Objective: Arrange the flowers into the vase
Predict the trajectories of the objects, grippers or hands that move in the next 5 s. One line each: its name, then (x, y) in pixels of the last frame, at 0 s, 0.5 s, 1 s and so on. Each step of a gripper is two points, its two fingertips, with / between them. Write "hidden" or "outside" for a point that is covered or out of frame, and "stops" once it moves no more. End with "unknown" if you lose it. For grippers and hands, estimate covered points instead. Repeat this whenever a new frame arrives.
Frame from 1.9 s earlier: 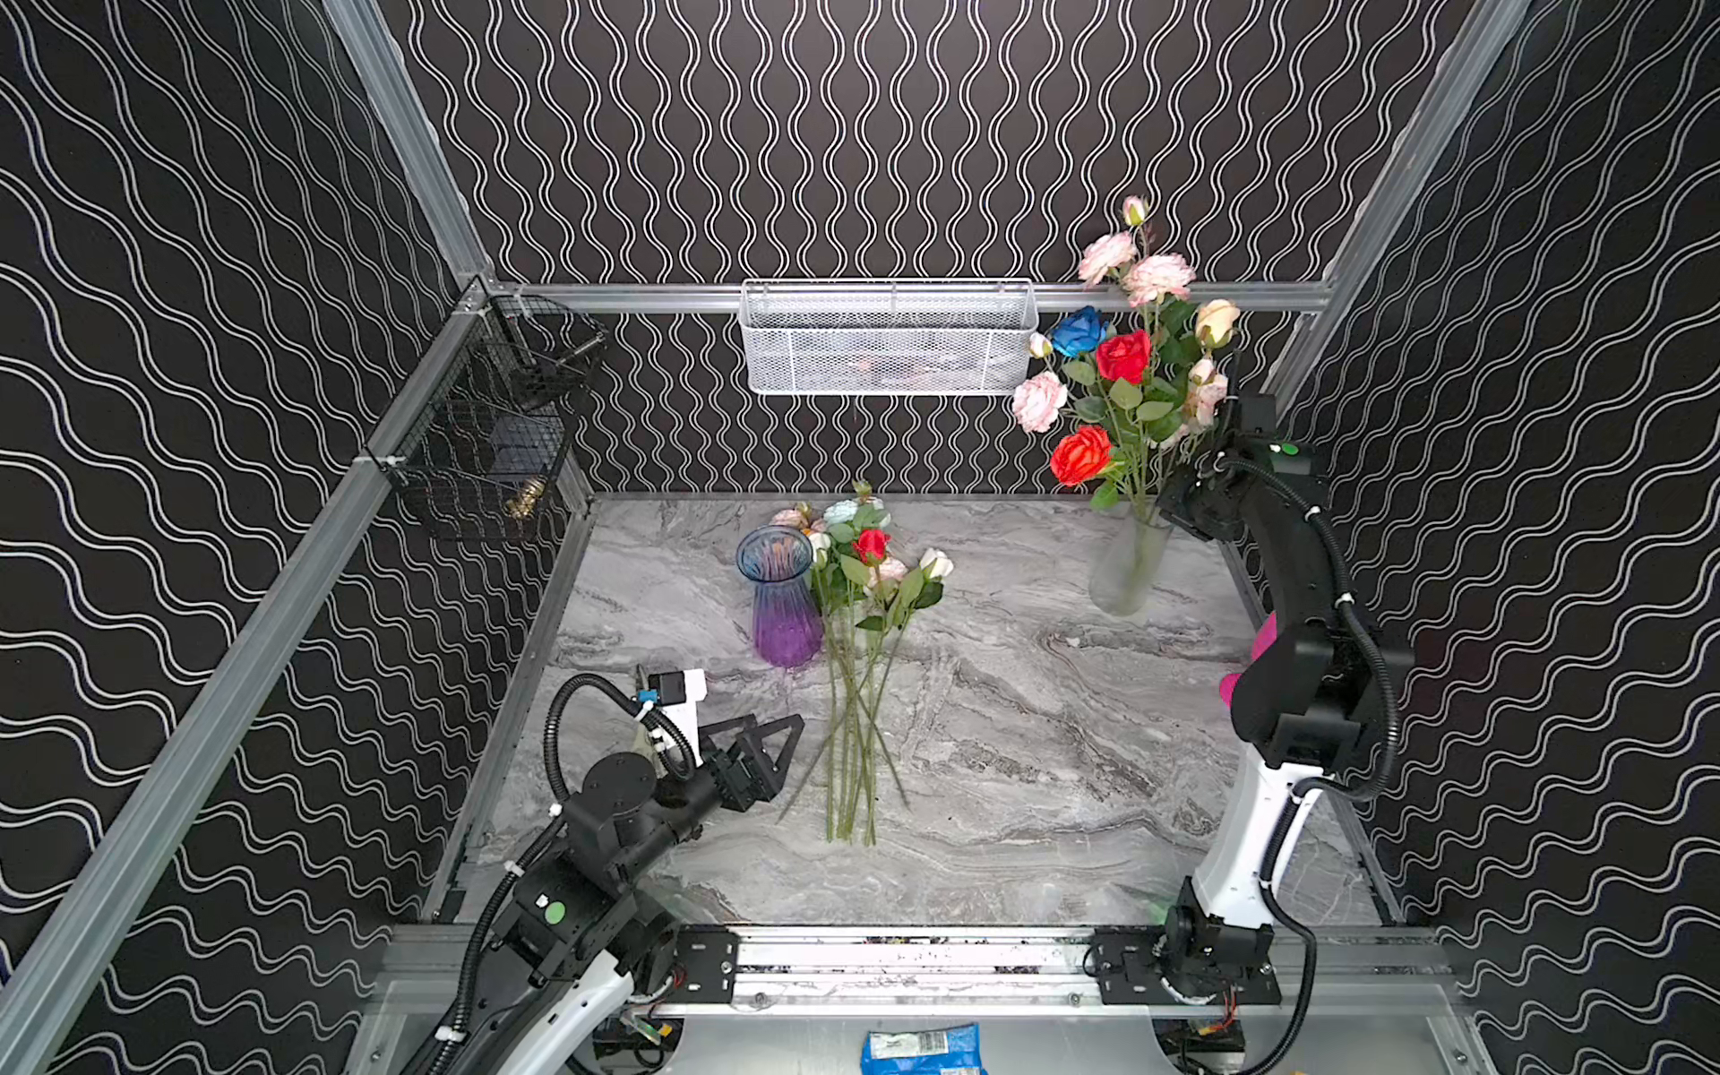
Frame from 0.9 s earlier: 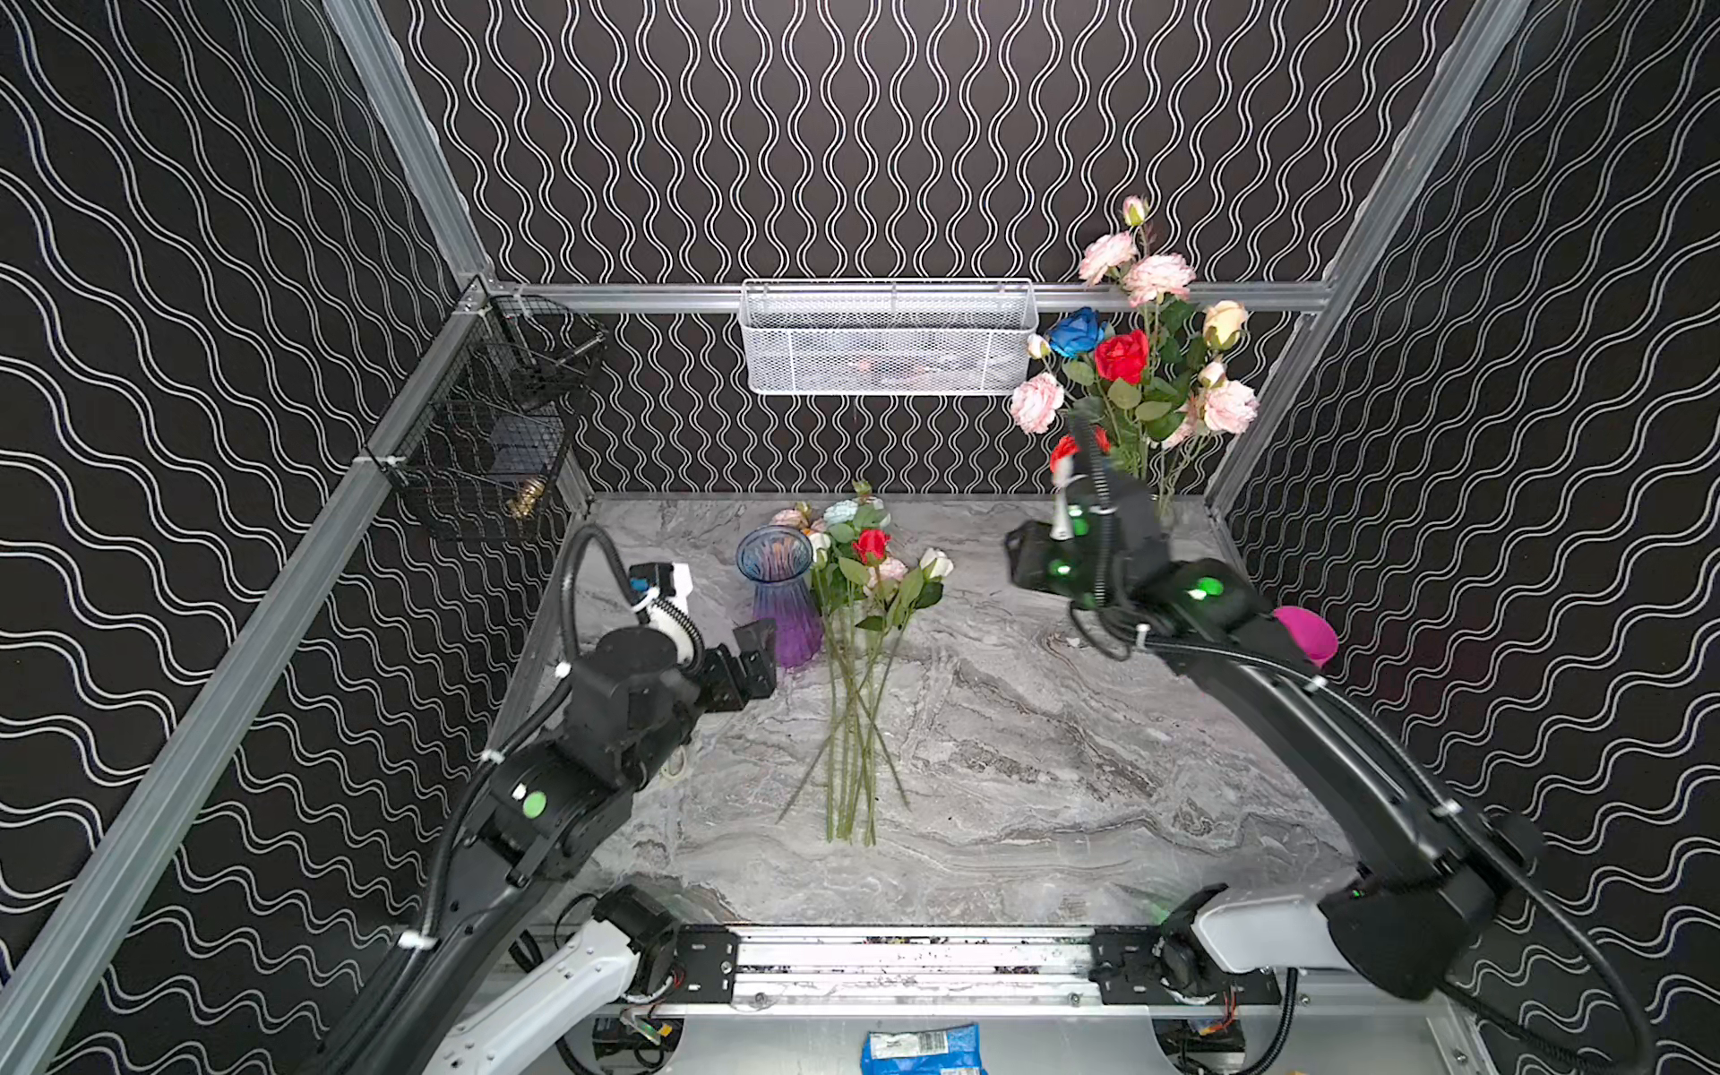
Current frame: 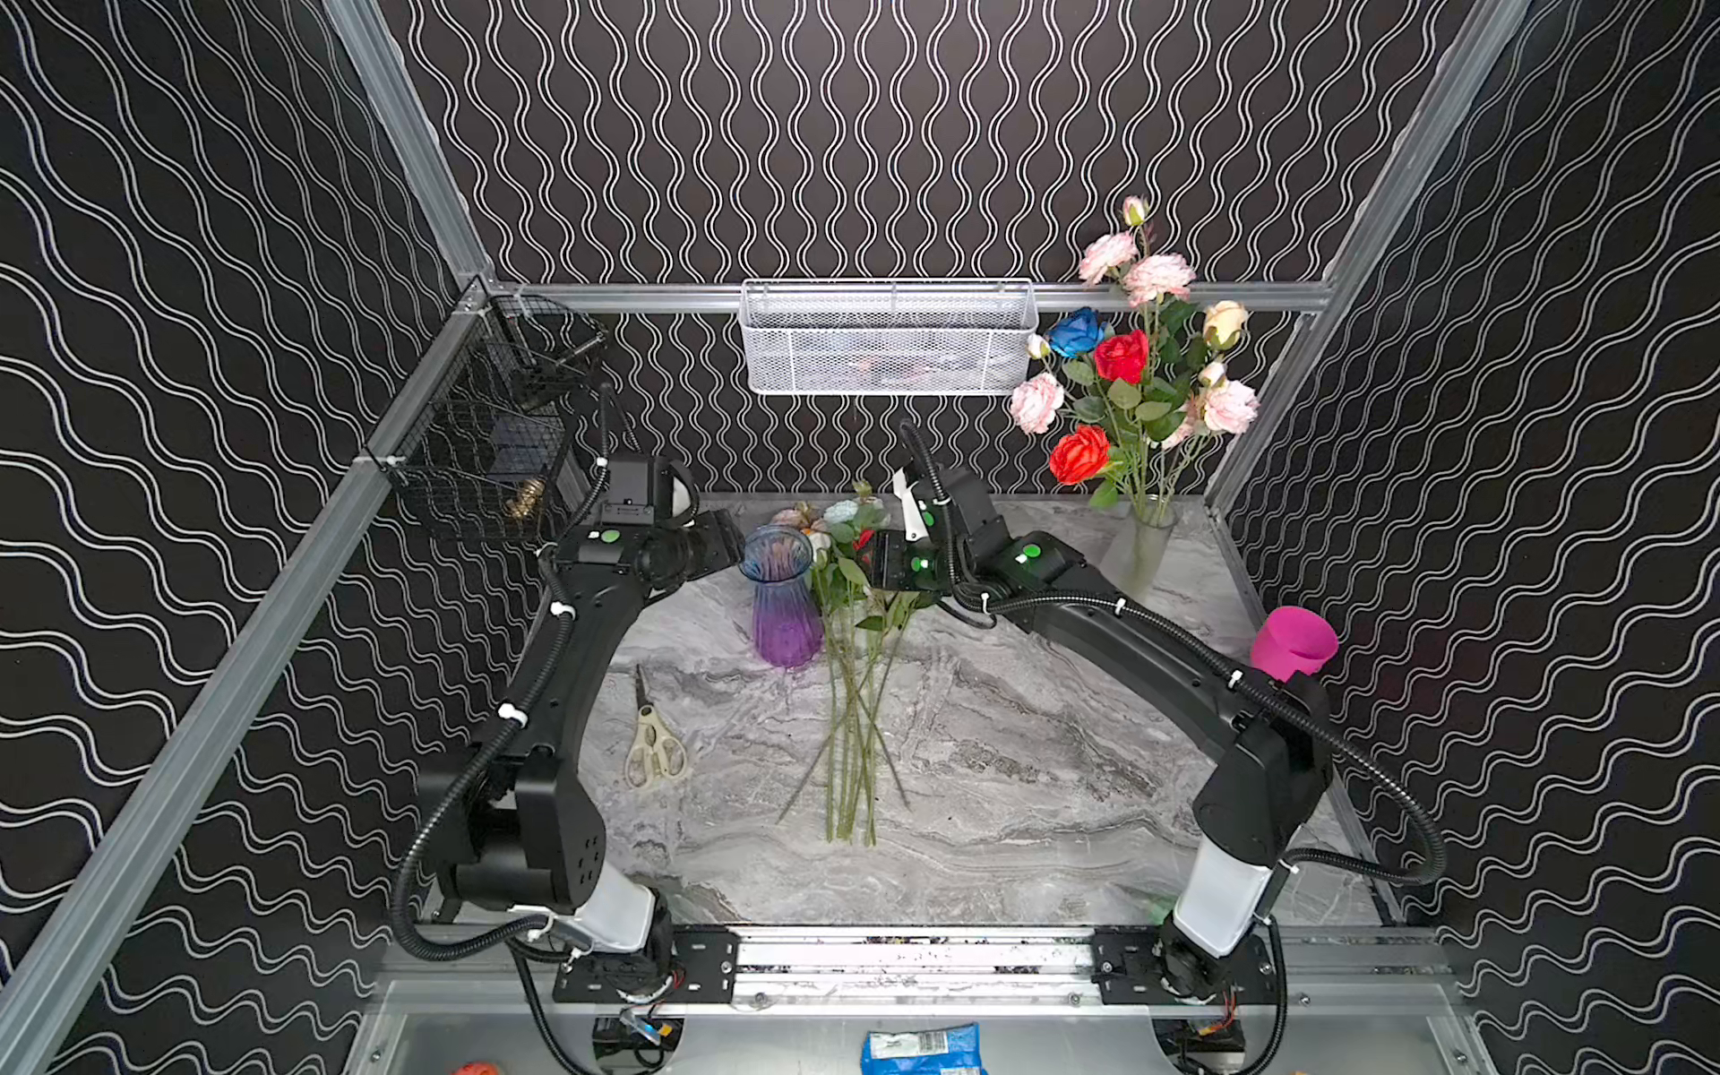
purple and blue glass vase: (782, 597) (782, 597) (782, 597) (774, 603) (763, 610) (833, 586) (965, 680) stops
robot's left gripper: (700, 555)/(741, 538) (723, 563)/(752, 550) (738, 559)/(755, 552) (743, 569)/(747, 567) (729, 583)/(734, 580) (802, 563)/(808, 562) (950, 637)/(956, 639) (966, 639)/(971, 639) (951, 614)/(970, 615) (847, 539)/(874, 539) (805, 667)/(832, 661)
robot's right gripper: (859, 556)/(889, 556) (870, 565)/(901, 564) (892, 572)/(921, 572) (919, 561)/(946, 564) (925, 553)/(953, 555) (965, 545)/(993, 549) (1046, 544)/(1075, 551) (1043, 556)/(1072, 562) (1040, 563)/(1069, 570) (1046, 554)/(1074, 560) (1025, 601)/(1045, 603)

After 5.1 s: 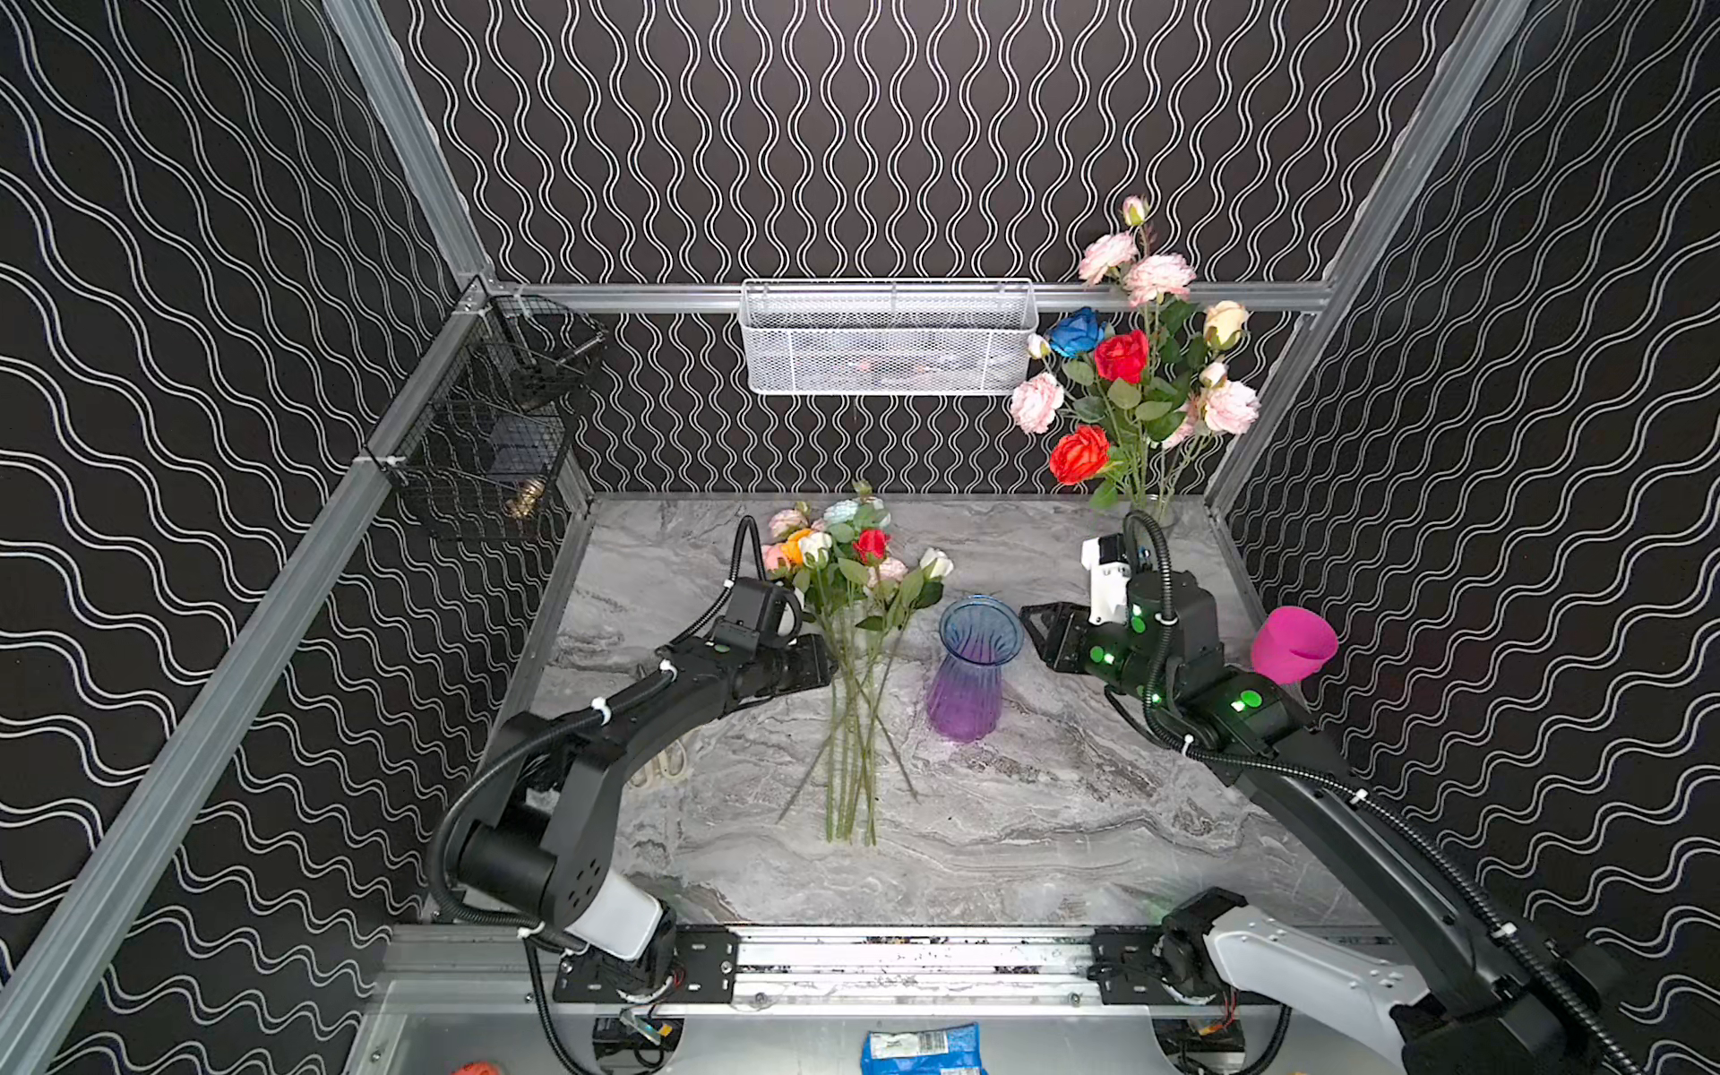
white rose: (836, 672) (836, 672) (836, 672) (836, 637) (828, 675) (817, 704) (817, 704) (819, 680) (841, 656) (868, 633) (906, 594)
yellow-orange rose: (820, 675) (820, 675) (820, 675) (806, 632) (790, 658) (787, 693) stops
robot's left gripper: (813, 668)/(837, 662) (837, 651)/(853, 646) (836, 676)/(841, 675) (826, 643)/(828, 642) (808, 663)/(810, 663) (796, 667)/(821, 667) (815, 683)/(836, 682) (824, 672)/(825, 672) (841, 649)/(843, 649) (897, 648)/(898, 649) (854, 640)/(886, 662)
robot's right gripper: (1023, 611)/(1043, 613) (1020, 615)/(1039, 617) (1025, 619)/(1043, 620) (1030, 613)/(1049, 614) (1020, 607)/(1039, 608) (1021, 599)/(1041, 600) (1025, 607)/(1045, 608) (1027, 607)/(1047, 608) (1002, 594)/(1028, 592) (865, 605)/(889, 592) (868, 588)/(869, 588)

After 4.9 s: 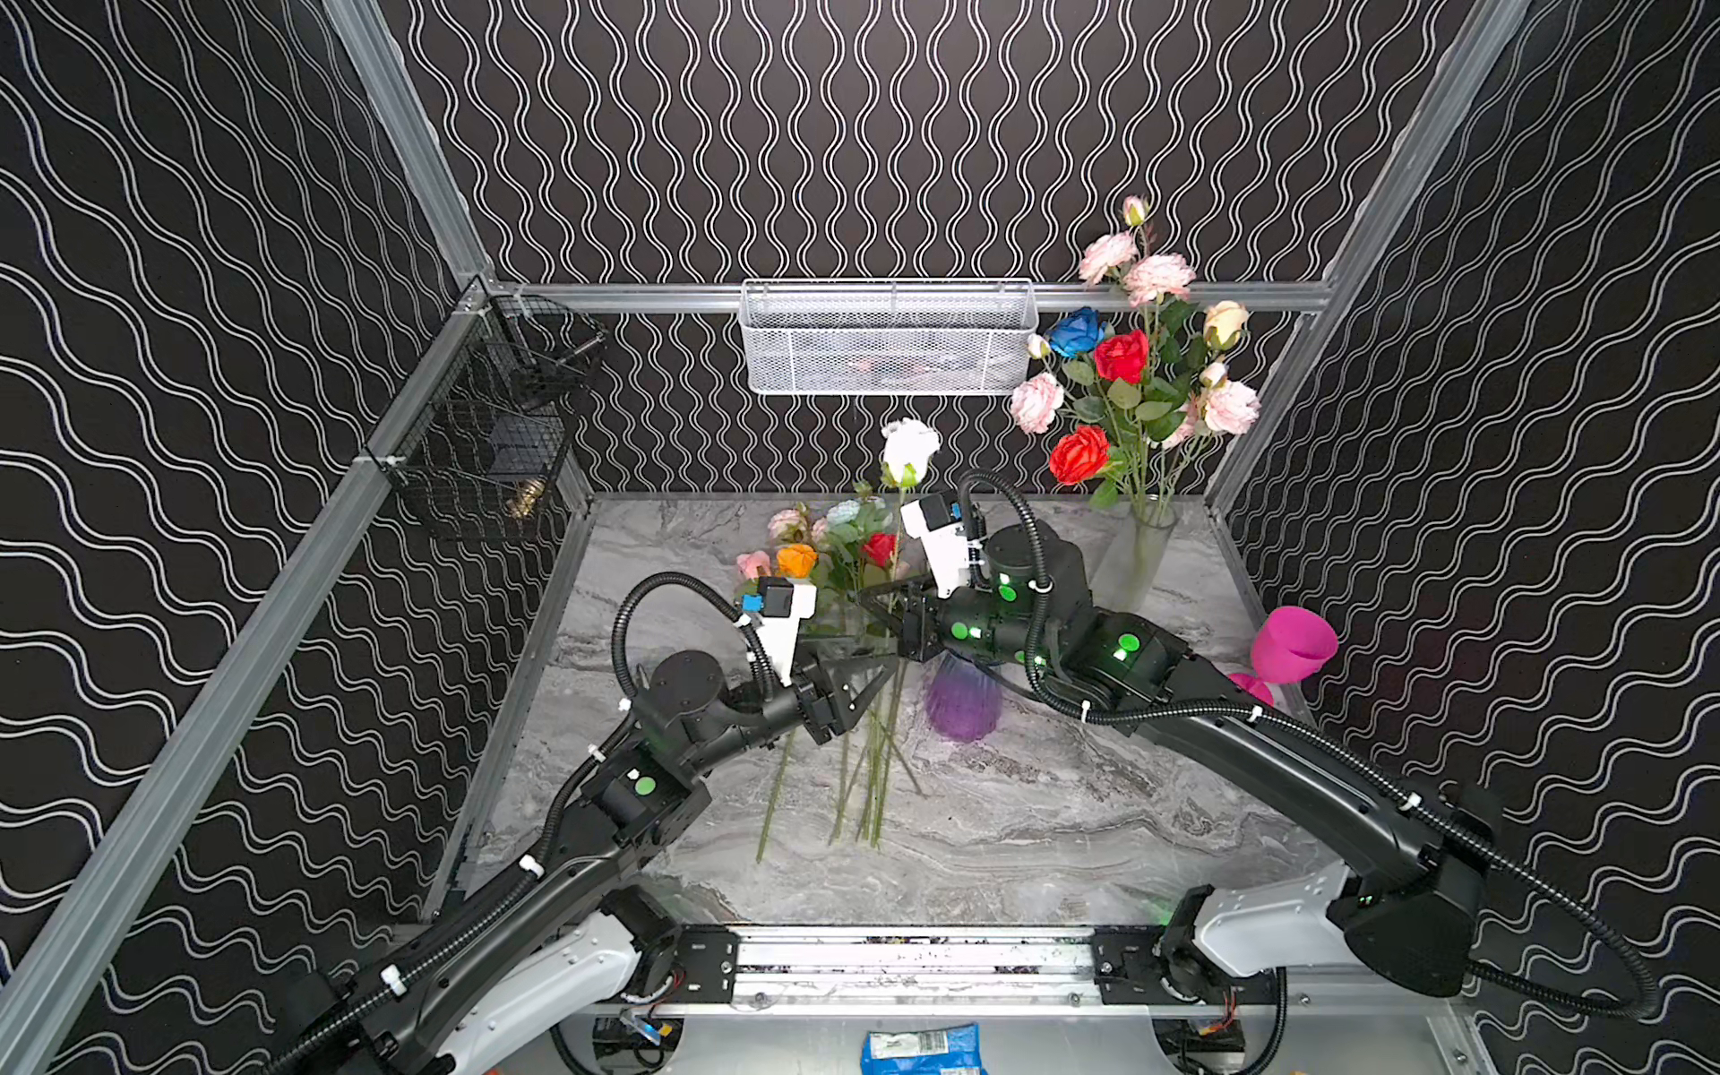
white rose: (879, 623) (1013, 476) (1077, 425) (1112, 433) (1095, 467) (1034, 519) (998, 551) stops
pale blue and white flower spray: (849, 645) (849, 645) (849, 645) (849, 645) (849, 645) (849, 645) (849, 645) (849, 645) (849, 645) (849, 632) (819, 589)
robot's left gripper: (874, 641)/(895, 657) (731, 663)/(777, 647) (696, 696)/(747, 668) (702, 699)/(755, 672) (724, 709)/(780, 688) (787, 706)/(839, 701) (846, 676)/(875, 678) (871, 668)/(878, 669) (855, 665)/(876, 666) (860, 657)/(862, 657) (822, 650)/(823, 650)
robot's right gripper: (862, 596)/(863, 596) (959, 468)/(961, 467) (1066, 420)/(1067, 420) (1101, 401)/(1102, 401) (1039, 483)/(1040, 483) (1001, 511)/(1034, 506) (1038, 539)/(1069, 535) (1056, 568)/(1084, 564) (1051, 571)/(1079, 566) (1055, 570)/(1078, 567) (1036, 577)/(1062, 571)

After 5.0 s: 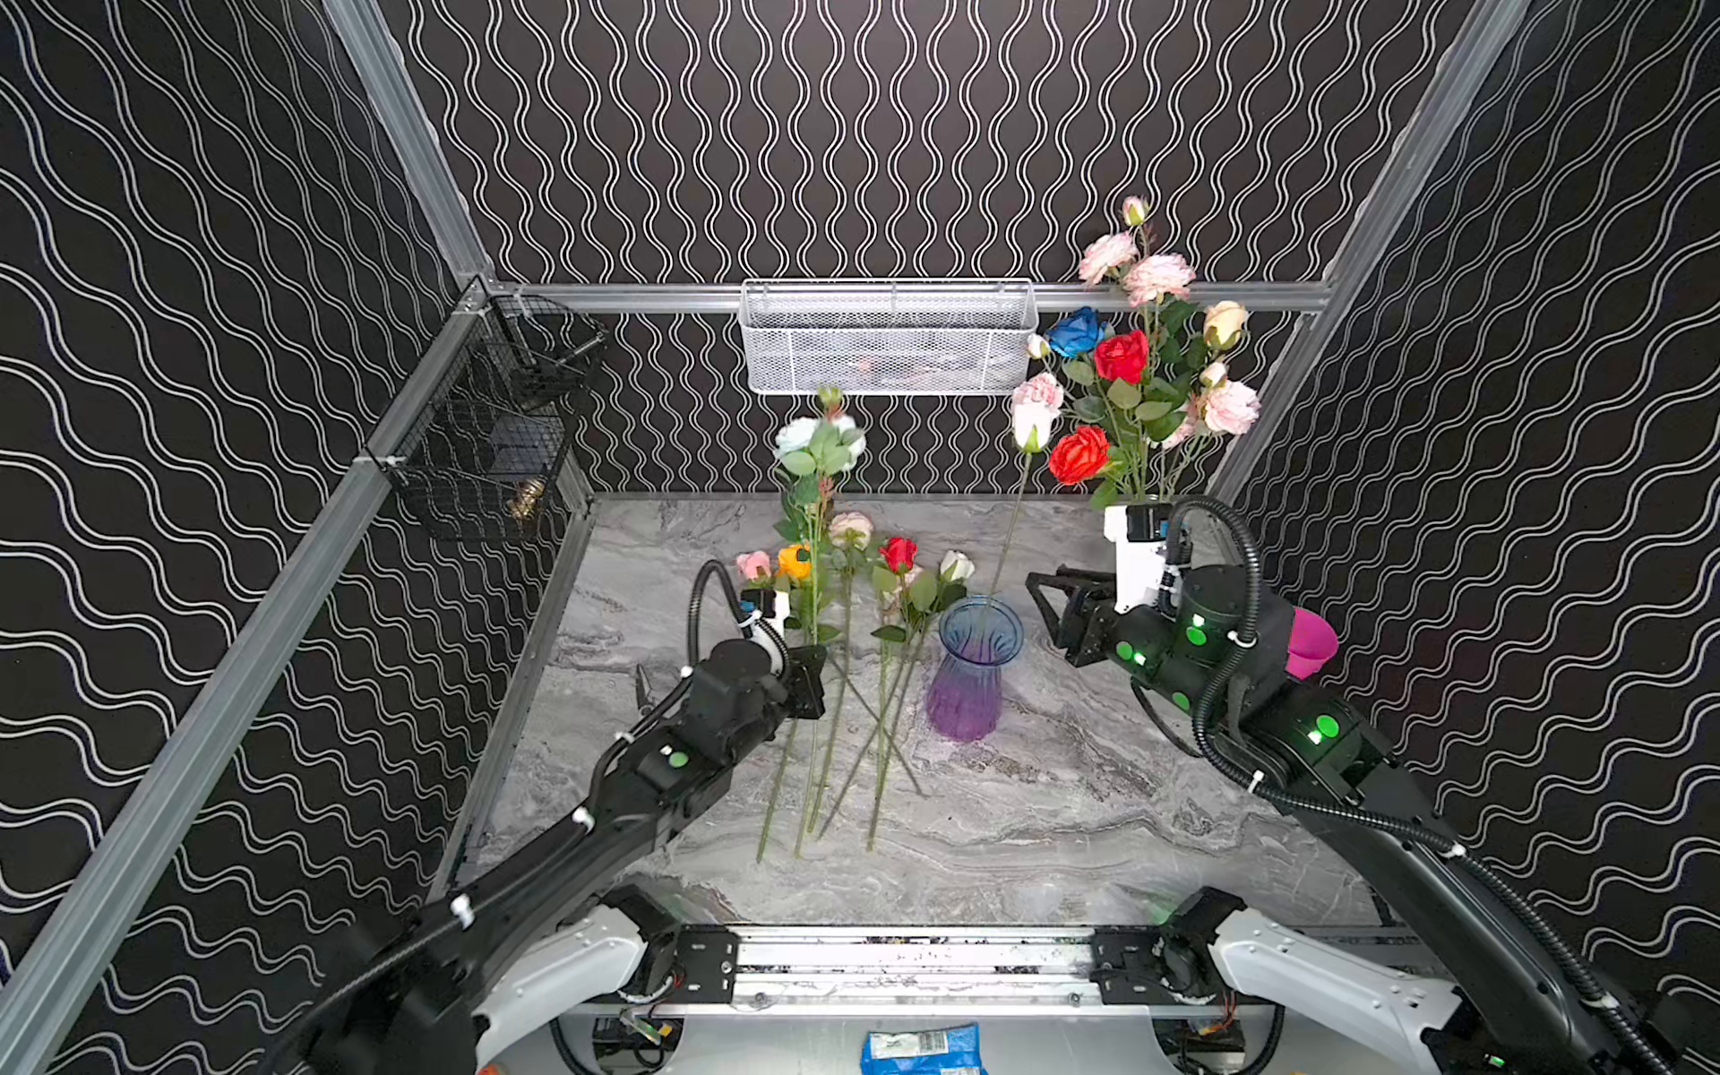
purple and blue glass vase: (973, 669) (973, 669) (973, 669) (973, 669) (973, 669) (969, 650) (967, 617) (970, 594) stops
white rose: (1000, 551) (1000, 551) (1000, 551) (1000, 551) (1000, 551) (1007, 532) (1016, 511) hidden hidden hidden hidden
pale blue and white flower spray: (817, 586) (836, 502) (863, 436) (968, 359) (1073, 281) (1109, 293) (1088, 367) (1068, 423) (1048, 479) (1051, 489) (1059, 563)
robot's left gripper: (822, 649)/(824, 648) (864, 630)/(865, 631) (857, 638)/(858, 639) (838, 636)/(857, 653) (737, 660)/(785, 658) (731, 668)/(782, 660) (737, 677)/(787, 668) (757, 672)/(807, 664) (738, 684)/(789, 672) stops
robot's right gripper: (1030, 578)/(1056, 573) (889, 594)/(916, 576) (833, 577)/(846, 567) (831, 567)/(833, 566) (949, 467)/(952, 466) (1032, 397)/(1035, 397) (1016, 463)/(1019, 463) (1009, 505)/(1012, 505) (1004, 564)/(1007, 563) (1013, 569)/(1015, 569) (1053, 585)/(1056, 585)

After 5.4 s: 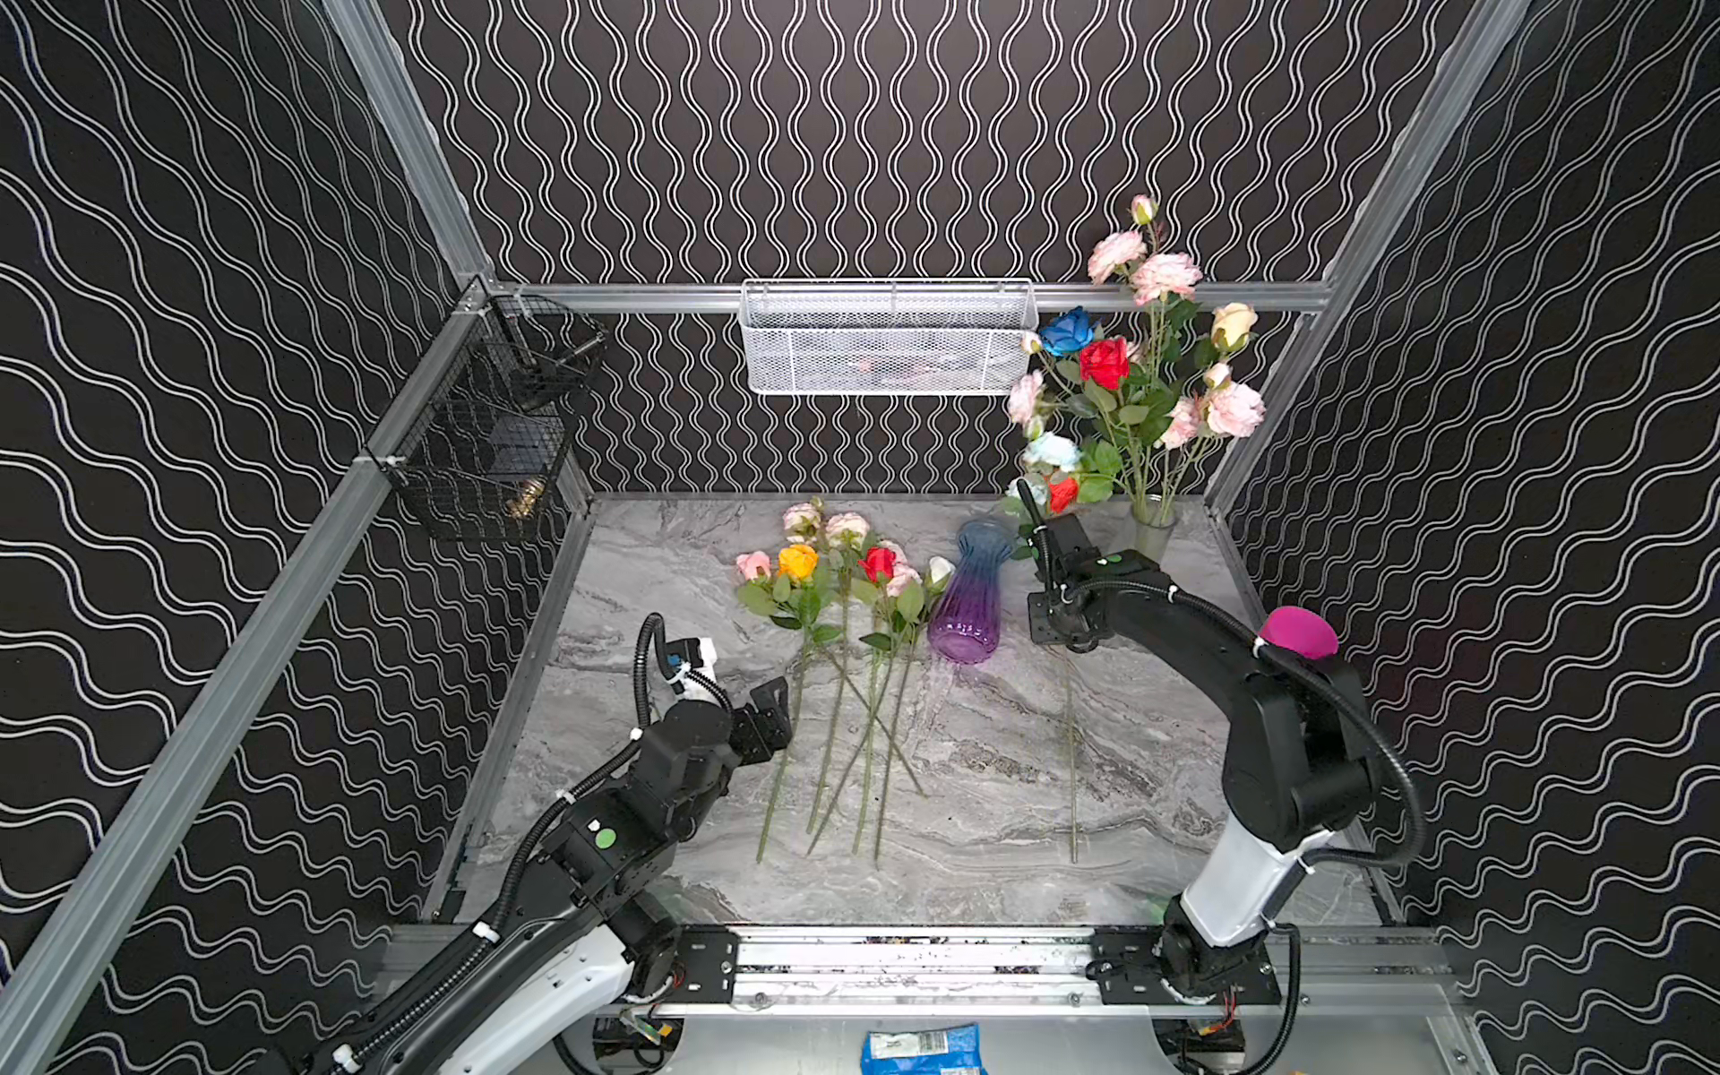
purple and blue glass vase: (970, 594) (970, 594) (970, 594) (970, 594) (967, 594) (971, 604) (979, 657) (1008, 707) (1051, 707) stops
pale blue and white flower spray: (1064, 618) (980, 606) (884, 621) (821, 649) stops
cream rosebud: (900, 696) (900, 696) (900, 696) (900, 696) (900, 696) (900, 696) (887, 754) (876, 804) stops
robot's left gripper: (730, 694)/(784, 680) (728, 691)/(782, 678) (717, 691)/(771, 678) (708, 693)/(763, 680) (716, 689)/(772, 677) (722, 687)/(778, 675) (721, 688)/(777, 677) (732, 686)/(787, 675) (839, 665)/(889, 666) (929, 631)/(964, 637) (927, 637)/(961, 647)
robot's right gripper: (1061, 626)/(1064, 626) (1016, 621)/(1018, 621) (853, 603)/(863, 604) (888, 587)/(933, 587) (965, 568)/(1021, 568) (953, 578)/(1005, 582) (958, 624)/(996, 623) (975, 681)/(1023, 667) (1023, 672)/(1084, 669) (1056, 701)/(1118, 717) (1013, 691)/(1067, 693)

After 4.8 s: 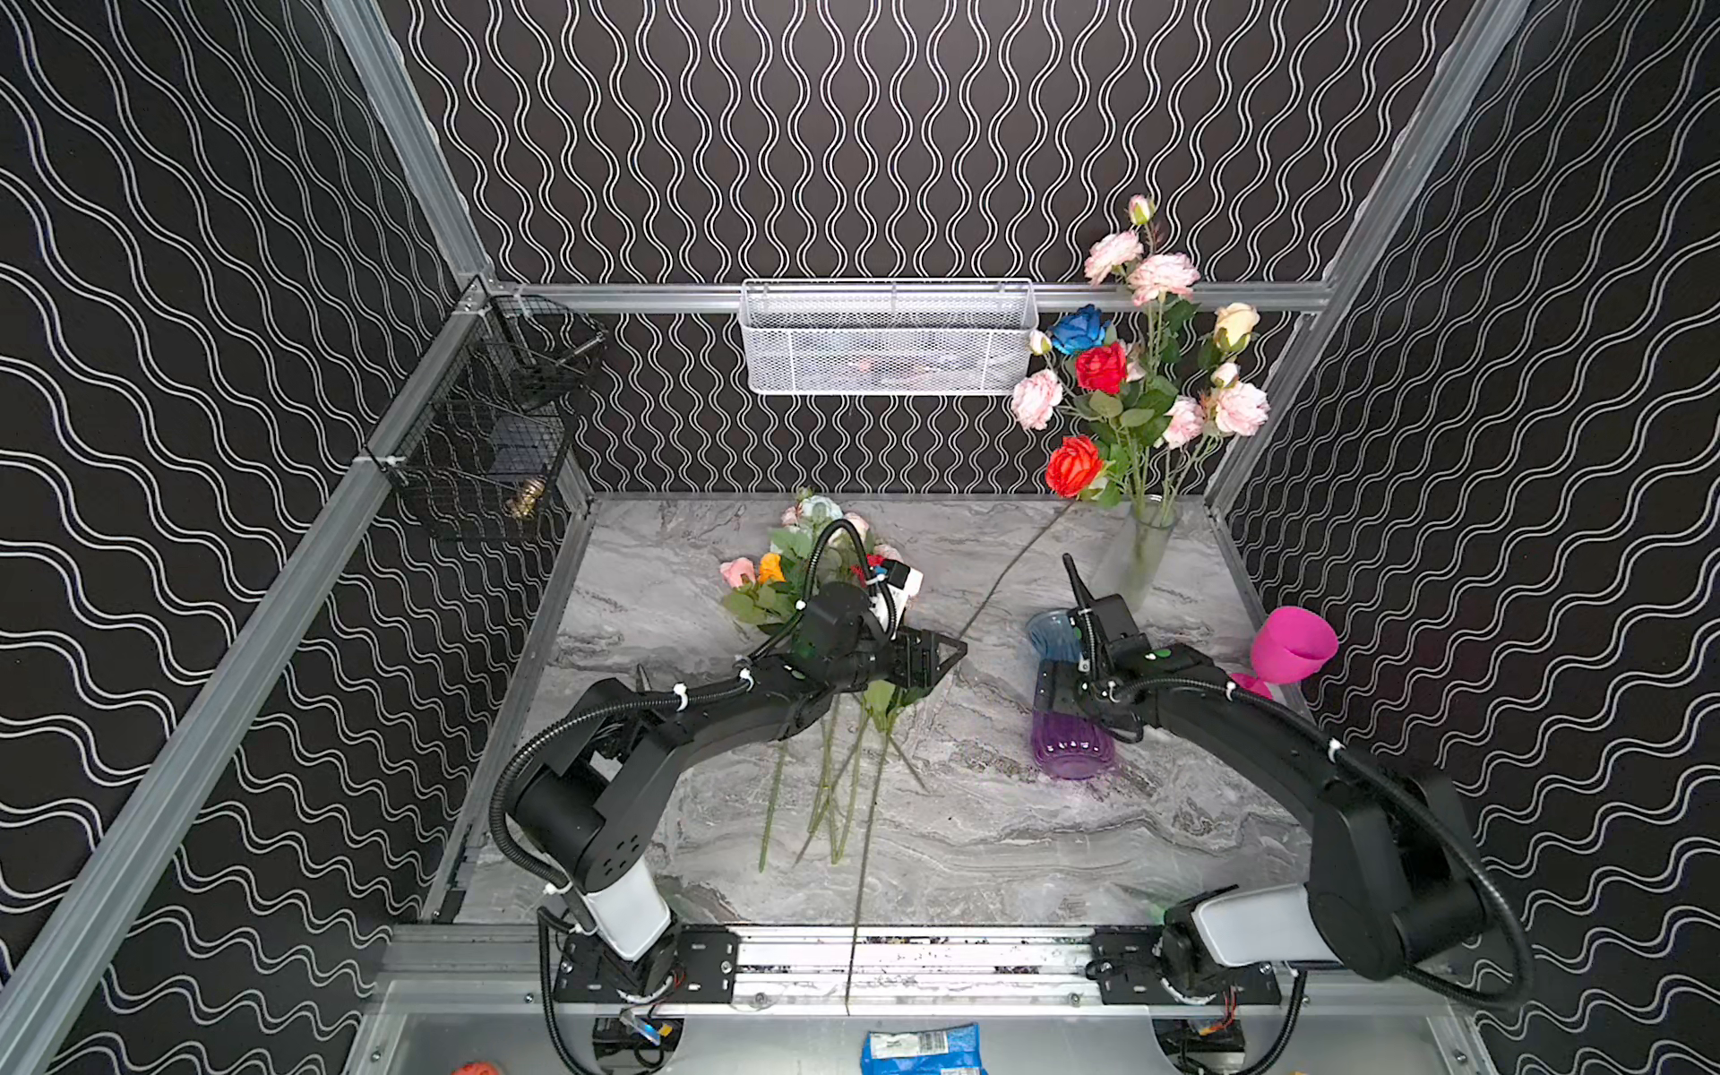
purple and blue glass vase: (1067, 699) (1030, 707) (1002, 723) (1003, 726) (1013, 744) (1019, 755) (1020, 760) (1021, 764) (1030, 769) (1042, 775) (1040, 785)
robot's left gripper: (932, 637)/(965, 645) (913, 637)/(948, 650) (926, 633)/(952, 646) (954, 647)/(964, 655) (958, 675)/(959, 677) (951, 704)/(957, 709) (951, 723)/(959, 732) (937, 678)/(956, 695) (976, 669)/(992, 688) (989, 704)/(999, 719) (984, 740)/(993, 753)
robot's right gripper: (1040, 696)/(1100, 705) (963, 716)/(1014, 700) (973, 729)/(1023, 711) (969, 726)/(1018, 708) (980, 732)/(1030, 715) (991, 738)/(1043, 722) (1000, 733)/(1051, 720) (987, 701)/(1048, 685) (1079, 740)/(1136, 779) (1045, 728)/(1093, 768) (1090, 705)/(1142, 751)

